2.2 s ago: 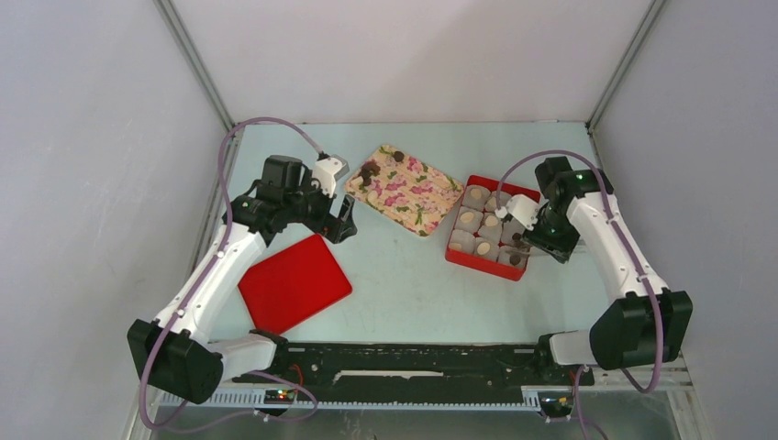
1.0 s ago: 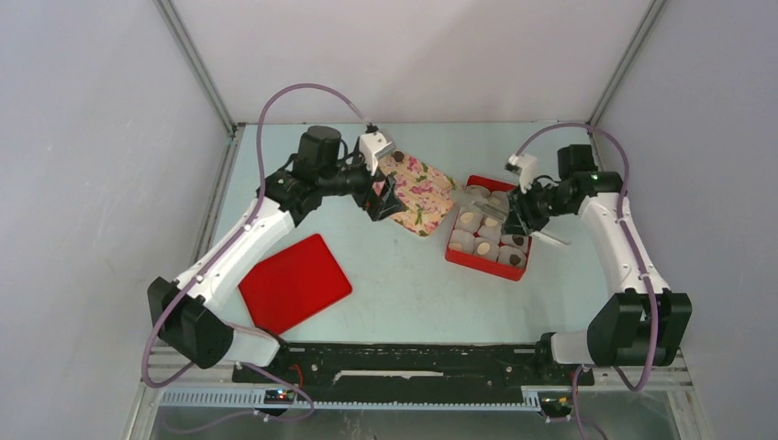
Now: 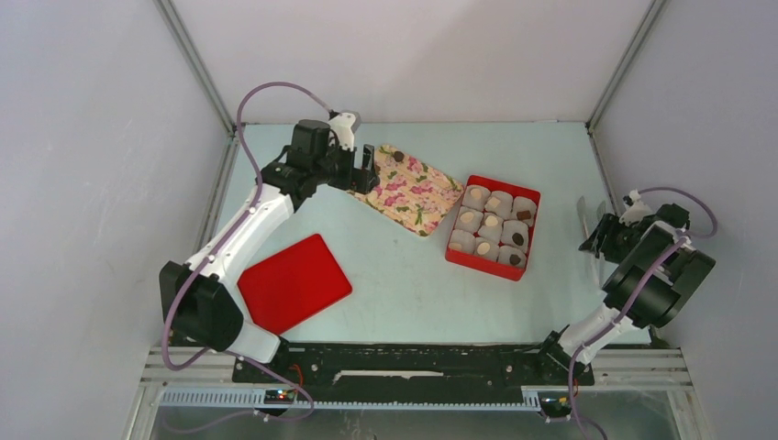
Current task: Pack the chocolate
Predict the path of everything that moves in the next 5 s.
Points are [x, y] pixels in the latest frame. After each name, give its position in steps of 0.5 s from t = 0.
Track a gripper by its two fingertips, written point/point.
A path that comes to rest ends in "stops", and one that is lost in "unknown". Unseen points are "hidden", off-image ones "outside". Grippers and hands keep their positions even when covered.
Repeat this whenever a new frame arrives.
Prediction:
red box lid: [295, 284] [295, 284] [297, 289] [298, 294] [301, 300] [310, 302] [313, 298] [337, 284] [353, 276] stops
robot's left gripper: [350, 172]/[378, 180] [340, 176]/[369, 186] [294, 209]/[318, 230] [306, 283]/[312, 305] [319, 291]/[323, 312] [330, 306]/[333, 324] [354, 277]/[358, 296] [404, 255]/[406, 275] [358, 259]/[363, 275] [353, 272]/[359, 287] [357, 298]/[357, 310]
robot's right gripper: [581, 247]/[595, 253] [574, 242]/[602, 251] [548, 210]/[583, 204] [526, 215]/[551, 208] [523, 218]/[548, 210] [520, 219]/[545, 211] [513, 221]/[538, 212] stops

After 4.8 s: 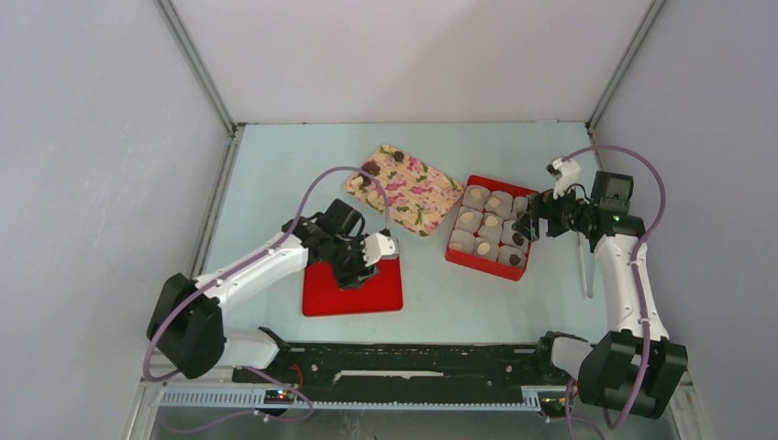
red box lid: [353, 276] [353, 276] [356, 280] [405, 276] [448, 274] [489, 266] [513, 252] [507, 243] [493, 276] [484, 299] [484, 299]
robot's left gripper: [357, 271]/[360, 287] [348, 309]/[348, 320] [352, 315]/[352, 315] [392, 300]/[392, 300] [422, 299]/[422, 299] [469, 270]/[469, 270] [503, 227]/[503, 227] [500, 206]/[500, 206] [489, 188]/[489, 188] [455, 176]/[462, 175] [398, 204]/[414, 212]
robot's right gripper: [514, 225]/[538, 214] [514, 225]/[539, 214] [513, 226]/[539, 215] [510, 225]/[534, 213] [526, 221]/[543, 209] [548, 220]/[560, 213] [572, 221]/[582, 222] [577, 224]/[588, 224] [568, 225]/[582, 221] [585, 208]/[598, 205] [602, 209]/[634, 213]

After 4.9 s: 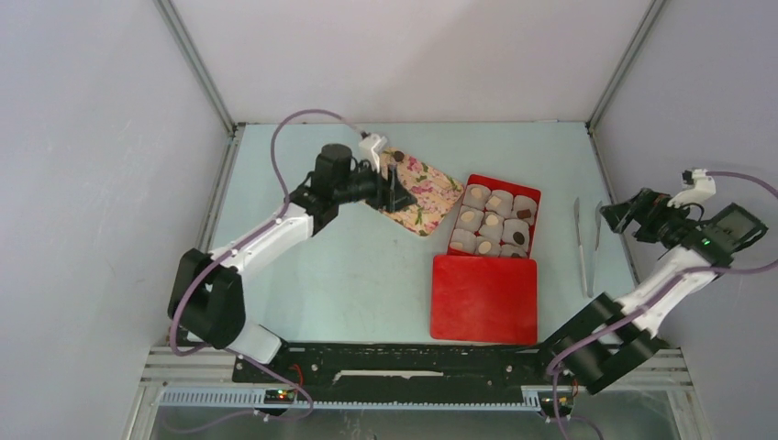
red box lid: [484, 299] [484, 299] [484, 299] [486, 300] [482, 281] [485, 254] [493, 224] stops
robot's left gripper: [400, 192]/[416, 200] [407, 266]/[418, 273] [429, 278]/[434, 282] [442, 274]/[443, 274] [450, 246]/[450, 245] [455, 209]/[455, 209] [464, 183]/[464, 182] [458, 194]/[461, 190] [440, 187]/[449, 182] [405, 194]/[421, 197] [415, 237]/[430, 248]
robot's right gripper: [603, 208]/[633, 213] [590, 222]/[624, 222] [580, 228]/[612, 226] [577, 229]/[607, 227] [576, 229]/[606, 228] [566, 229]/[595, 226] [545, 233]/[574, 225] [545, 231]/[574, 223] [545, 223]/[572, 221] [544, 186]/[565, 184] [511, 185]/[524, 177]

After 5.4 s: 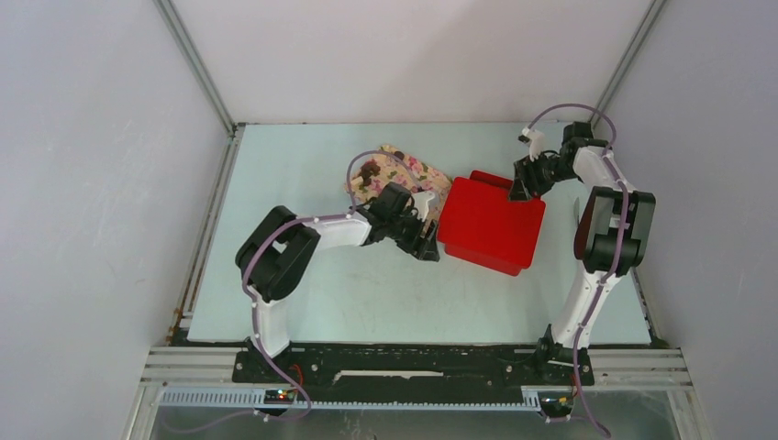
red box lid: [490, 222] [497, 226] [503, 233] [498, 237] [504, 233] [514, 227] [514, 229] [511, 231] [507, 224] [504, 216] [503, 213]
red box of chocolates in paper cups: [494, 222] [495, 222] [496, 221] [496, 221] [502, 218] [508, 214] stops
robot's left gripper: [424, 248]/[438, 258] [443, 235]/[455, 243] [454, 216]/[465, 223] [446, 206]/[459, 212] [420, 204]/[433, 210] [432, 222]/[446, 225] [464, 232]/[476, 228] [470, 237]/[480, 232] [461, 216]/[468, 211] [471, 173]/[483, 171] [471, 182]/[487, 186]
robot's right gripper: [508, 199]/[520, 191] [516, 204]/[525, 200] [515, 212]/[522, 210] [515, 212]/[519, 212] [523, 206]/[524, 206] [541, 201]/[541, 201] [539, 204]/[539, 205] [535, 207]/[535, 210] [531, 208]/[532, 211] [536, 205]/[537, 209] [543, 208]/[545, 212]

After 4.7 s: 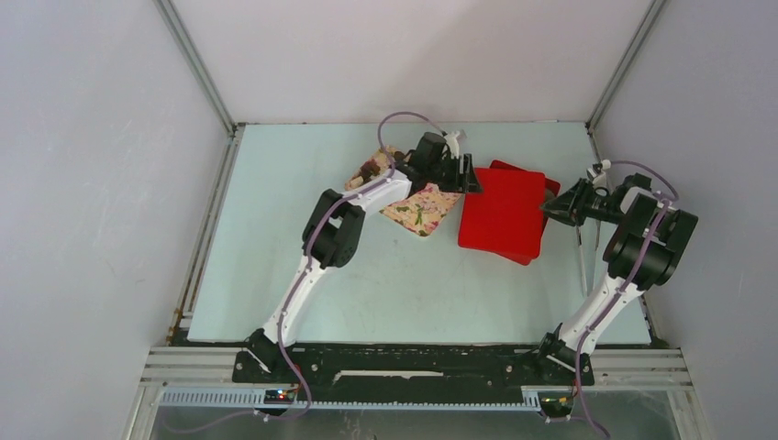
red box lid: [502, 213] [503, 214] [502, 214] [491, 228] [478, 245] [477, 246] [478, 246] [478, 246] [479, 243] [484, 234] [489, 226]
red box of chocolates in paper cups: [511, 213] [511, 213] [510, 213] [499, 218] [485, 225] stops
robot's left gripper: [468, 190]/[483, 190] [471, 183]/[488, 187] [470, 187]/[489, 192] [457, 211]/[473, 216] [440, 227]/[456, 231] [449, 200]/[466, 204] [432, 168]/[451, 177] [461, 254]/[454, 283] [473, 261]/[463, 287] [472, 256]/[462, 282] [478, 233]/[469, 259]
robot's right gripper: [540, 207]/[542, 211] [547, 201]/[557, 216] [538, 198]/[556, 210] [518, 202]/[534, 209] [509, 219]/[526, 225] [528, 212]/[550, 218] [557, 188]/[582, 194] [534, 184]/[553, 184] [534, 189]/[550, 191] stops

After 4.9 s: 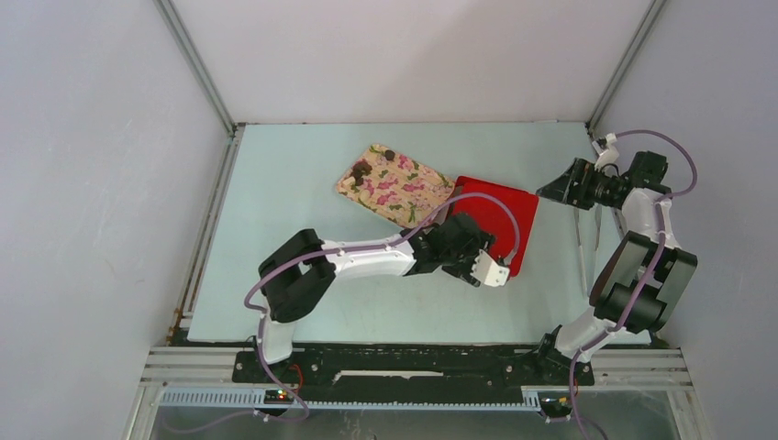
robot's left gripper: [477, 235]/[468, 261] [479, 232]/[471, 258] [454, 220]/[456, 248] [438, 192]/[453, 196] [447, 207]/[459, 203] [450, 210]/[460, 204] [450, 211]/[461, 205] [455, 214]/[465, 209] [452, 203]/[466, 201] [446, 205]/[462, 204] [451, 209]/[464, 207]
robot's right gripper: [538, 192]/[553, 196] [537, 196]/[551, 202] [535, 207]/[546, 213] [528, 217]/[534, 221] [524, 223]/[527, 225] [522, 223]/[524, 224] [525, 219]/[527, 220] [525, 217]/[526, 218] [531, 219]/[532, 220] stops

